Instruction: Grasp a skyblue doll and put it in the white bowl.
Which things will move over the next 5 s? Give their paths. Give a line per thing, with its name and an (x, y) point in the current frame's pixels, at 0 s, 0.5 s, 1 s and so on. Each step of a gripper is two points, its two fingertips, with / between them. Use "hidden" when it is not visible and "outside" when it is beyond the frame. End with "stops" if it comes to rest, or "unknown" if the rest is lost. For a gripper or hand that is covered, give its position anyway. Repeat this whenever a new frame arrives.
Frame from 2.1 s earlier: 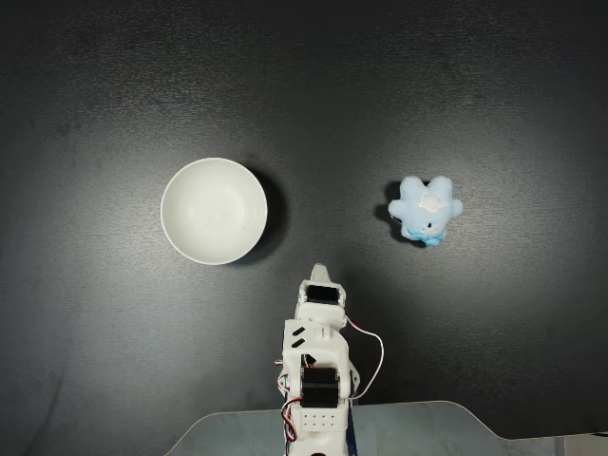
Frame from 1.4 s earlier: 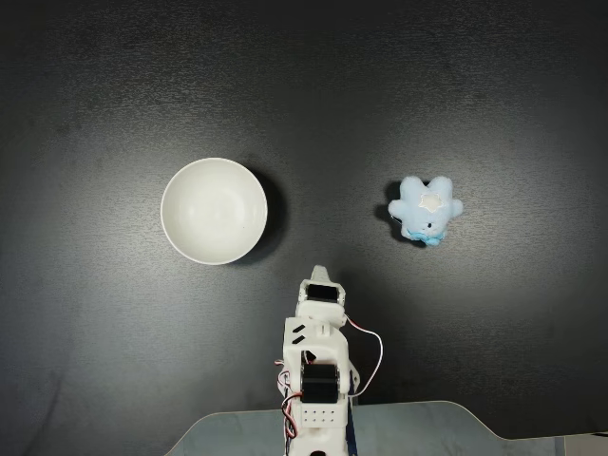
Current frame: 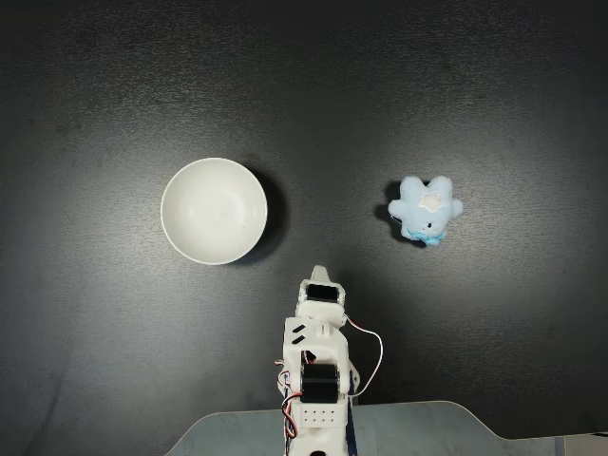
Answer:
white robot gripper: (319, 267)/(320, 271) (319, 267)/(320, 271) (319, 252)/(320, 257) (341, 243)/(341, 249) (387, 244)/(384, 250) (416, 236)/(411, 243) (435, 223)/(429, 231) (454, 210)/(447, 220) (442, 195)/(438, 207) (436, 186)/(431, 202) (455, 186)/(444, 208)

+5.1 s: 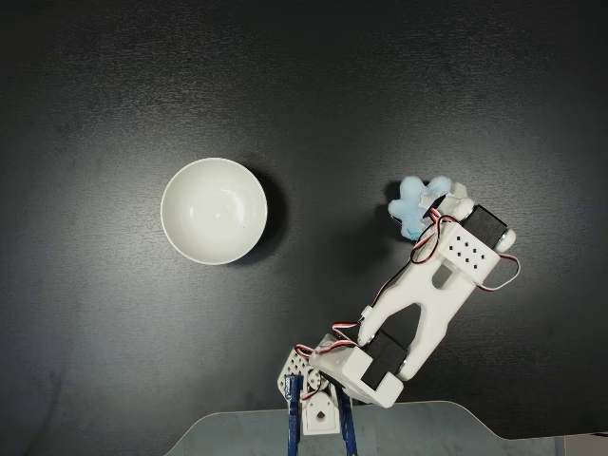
sky-blue plush doll: (426, 209) (426, 209) (426, 209) (426, 209) (426, 209) (426, 209) (426, 209) (426, 209) (425, 219) (424, 228) (434, 227)
white robot gripper: (457, 186)/(446, 209) (448, 194)/(437, 220) (435, 188)/(428, 218) (422, 183)/(419, 215) (414, 179)/(413, 214) (425, 178)/(420, 221) (436, 178)/(426, 227) (441, 183)/(427, 234) (433, 204)/(424, 237) (427, 221)/(424, 238) (436, 222)/(433, 236)

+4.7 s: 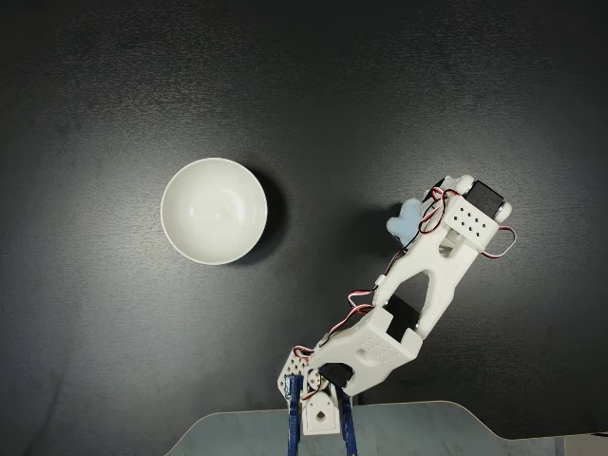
sky-blue plush doll: (424, 230) (441, 225) (397, 190) (327, 179) (268, 197) (211, 217) (192, 225) (193, 219) (201, 215) (208, 212) (208, 212)
white robot gripper: (426, 225)/(424, 238) (443, 220)/(440, 234) (397, 184)/(396, 200) (325, 173)/(328, 189) (263, 193)/(270, 207) (203, 214)/(215, 226) (176, 220)/(199, 236) (159, 193)/(214, 231) (267, 150)/(292, 206) (346, 127)/(350, 194) (311, 182)/(331, 234)

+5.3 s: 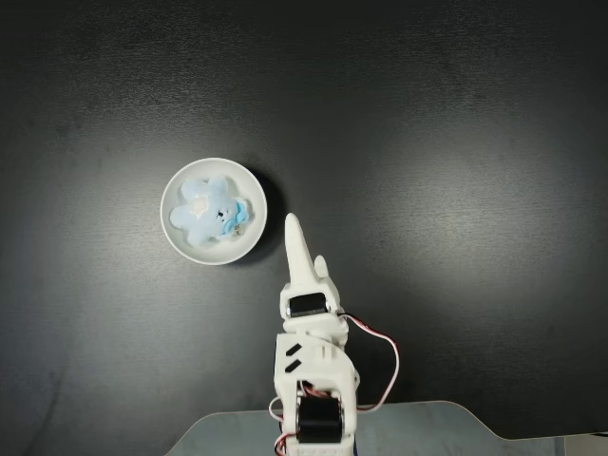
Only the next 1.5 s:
white robot gripper: (291, 215)/(319, 257) (299, 213)/(318, 255) (314, 241)/(317, 255) (316, 254)/(317, 257)

